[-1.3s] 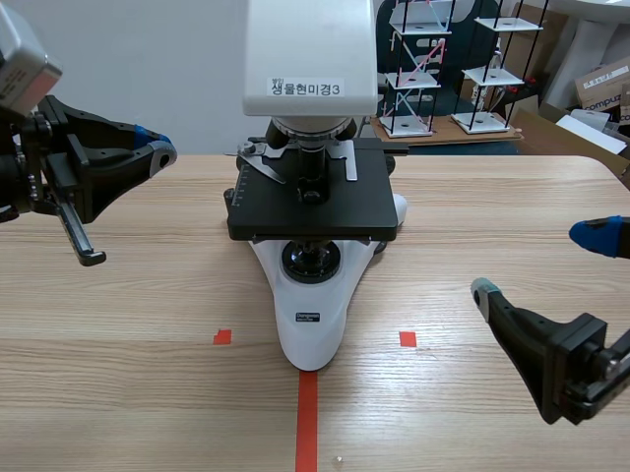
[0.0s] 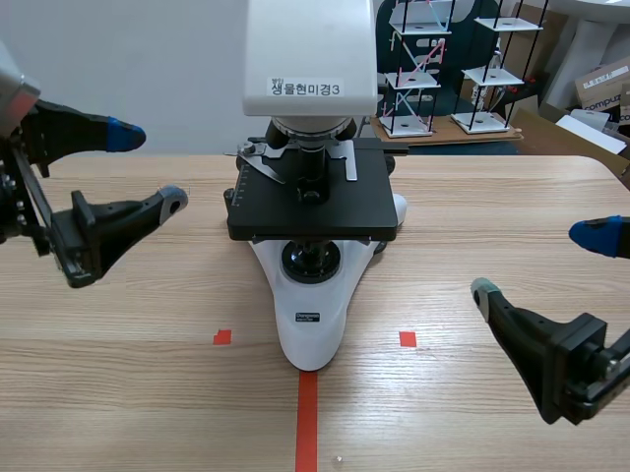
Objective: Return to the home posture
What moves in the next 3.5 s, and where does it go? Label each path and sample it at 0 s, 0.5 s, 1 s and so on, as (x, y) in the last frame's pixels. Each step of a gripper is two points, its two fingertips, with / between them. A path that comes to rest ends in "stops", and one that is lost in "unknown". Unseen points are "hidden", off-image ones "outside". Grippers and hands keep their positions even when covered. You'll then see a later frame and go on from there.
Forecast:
left gripper: (183, 195)/(144, 137) (64, 245)/(41, 183) (27, 272)/(0, 211) (46, 284)/(0, 226) (61, 296)/(0, 241) (72, 310)/(0, 258) stops

